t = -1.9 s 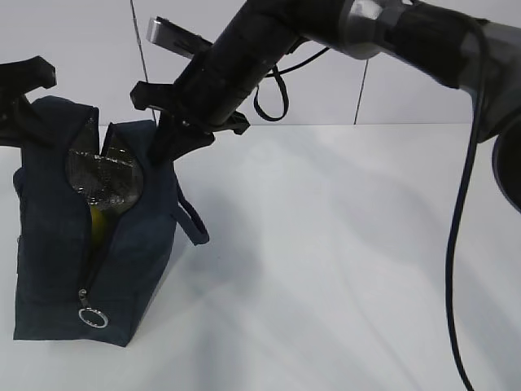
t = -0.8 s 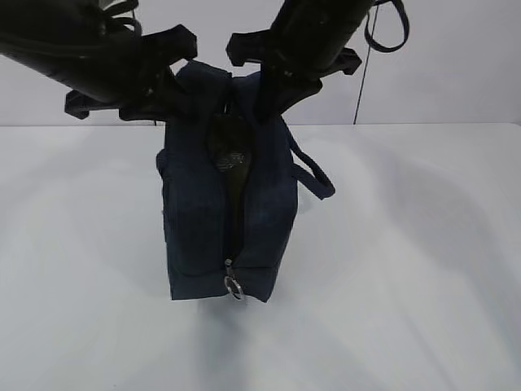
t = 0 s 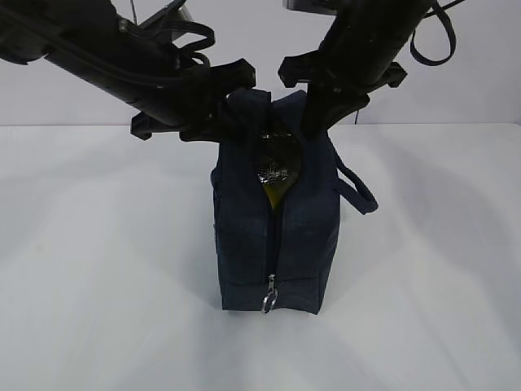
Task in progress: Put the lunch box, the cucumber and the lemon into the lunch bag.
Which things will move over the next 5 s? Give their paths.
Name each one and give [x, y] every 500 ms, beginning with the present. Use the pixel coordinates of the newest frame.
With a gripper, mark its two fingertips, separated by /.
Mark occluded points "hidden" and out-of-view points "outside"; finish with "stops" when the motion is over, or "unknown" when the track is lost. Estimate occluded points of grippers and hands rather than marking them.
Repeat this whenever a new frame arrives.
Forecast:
navy lunch bag: [277, 204] [285, 208] [300, 202] stops
robot's left gripper: [246, 135]/[246, 135] [232, 139]/[258, 127] [177, 97]/[209, 86] [96, 105]/[132, 102] outside/[21, 155] outside outside outside outside/[1, 139] outside/[1, 134] outside
robot's right gripper: [305, 132]/[306, 132] [288, 135]/[322, 132] [318, 71]/[358, 66] [387, 90]/[433, 83] [512, 207]/outside outside [501, 282]/outside [469, 296]/[511, 285] [418, 306]/[459, 289] [353, 307]/[391, 282] [315, 321]/[351, 298]

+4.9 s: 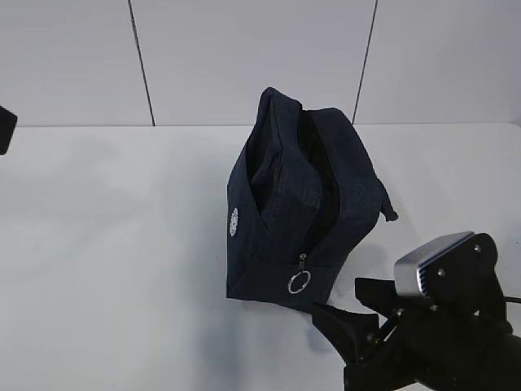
robot's left gripper: outside outside/[13, 125] [55, 153]/[82, 150] [35, 143]/[61, 139] [34, 145]/[60, 141] stops
robot's right gripper: [319, 318]/[355, 294] [312, 318]/[348, 294] [303, 323]/[339, 298] [288, 314]/[323, 290] [275, 296]/[311, 276] [276, 281]/[305, 268] [294, 277]/[298, 276] [299, 288]/[299, 288] [299, 299]/[300, 299] [308, 263]/[308, 263] [306, 235]/[307, 235]

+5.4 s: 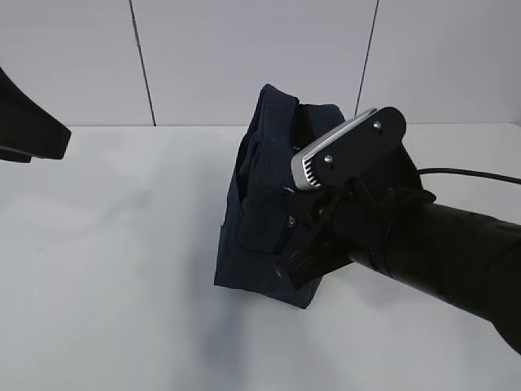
navy lunch bag: [285, 196] [273, 203] [264, 211] [259, 216] [257, 222] [255, 224] [253, 224] [254, 224] stops
robot's left gripper: [33, 148]/[60, 145] [34, 148]/[60, 144] [63, 139]/[84, 143] [131, 159]/[144, 166] [147, 173]/[157, 181] [176, 183]/[185, 189] [190, 181]/[198, 185] [199, 197]/[206, 201] [214, 201]/[214, 201] stops
robot's right gripper: [288, 206]/[288, 205] [280, 174]/[281, 173] [249, 152]/[249, 151] [245, 155]/[245, 155] [244, 183]/[245, 182] [232, 162]/[233, 162] [232, 171]/[232, 171] [232, 171]/[232, 171] [232, 171]/[232, 171] [232, 169]/[233, 169] [241, 155]/[242, 155]

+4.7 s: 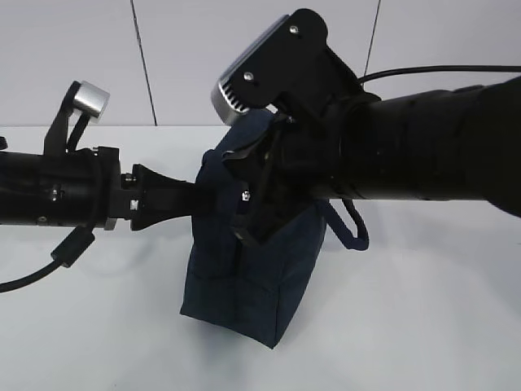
navy lunch bag: [256, 222] [257, 222] [257, 223] [257, 225] [257, 226] [259, 228] [256, 232] [253, 233] stops
robot's left gripper: [213, 200]/[213, 200] [213, 201]/[213, 201] [213, 204]/[213, 204] [213, 209]/[213, 209] [213, 211]/[213, 211] [213, 212]/[213, 212] [206, 229]/[206, 229] [198, 228]/[198, 229] stops
robot's right gripper: [235, 166]/[235, 166] [246, 147]/[247, 146] [268, 128]/[269, 127] [266, 115]/[266, 115] [273, 113]/[274, 113] [288, 118]/[288, 117] [282, 121]/[283, 120] [269, 99]/[269, 99] [283, 95]/[284, 95] [277, 97]/[278, 97] [297, 108]/[297, 108]

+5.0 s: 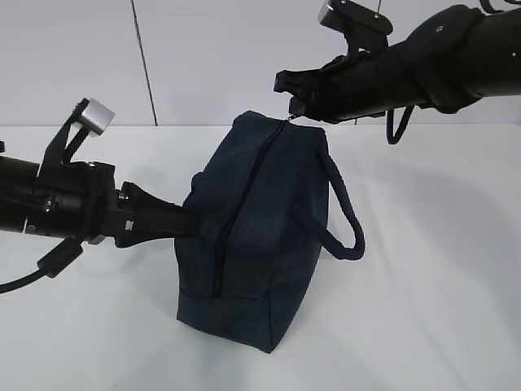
navy lunch bag: [252, 231] [250, 230] [250, 230] [249, 230] [249, 229] [250, 229] [250, 229] [250, 229] [250, 230] [246, 226] [241, 214]
robot's left gripper: [197, 226]/[197, 226] [195, 230]/[195, 230] [194, 230]/[194, 230] [187, 218]/[196, 221] [162, 140]/[181, 140] [172, 73]/[193, 65] [209, 84]/[230, 75] [227, 113]/[248, 104] [244, 118]/[265, 109] [255, 118]/[257, 117] [260, 106]/[261, 106]
robot's right gripper: [295, 108]/[296, 108] [281, 109]/[281, 110] [285, 123]/[285, 123] [274, 122]/[274, 122] [273, 118]/[274, 119] [270, 113]/[271, 113] [272, 107]/[272, 107] [275, 105]/[275, 105] [275, 105]/[275, 105] [274, 109]/[275, 109] [285, 105]/[286, 105]

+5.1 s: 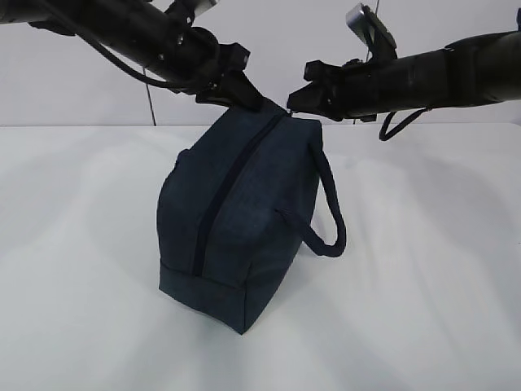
navy lunch bag: [240, 211] [236, 200] [232, 183] [224, 171] [218, 172] [212, 188] [204, 200] [194, 202] stops
robot's left gripper: [259, 104]/[260, 103] [257, 91]/[258, 91] [265, 77]/[266, 77] [261, 66]/[262, 66] [255, 69]/[256, 68] [249, 76]/[250, 76] [250, 104]/[251, 104] [214, 104]/[237, 100] [141, 66]/[169, 65] [82, 31]/[119, 33] outside
robot's right gripper: [290, 104]/[291, 104] [292, 102]/[293, 102] [292, 102]/[292, 102] [288, 101]/[288, 101] [273, 88]/[287, 100] [273, 41]/[294, 59] [279, 55]/[302, 62] [285, 73]/[308, 76] [325, 96]/[351, 94] [426, 107]/[468, 104] outside

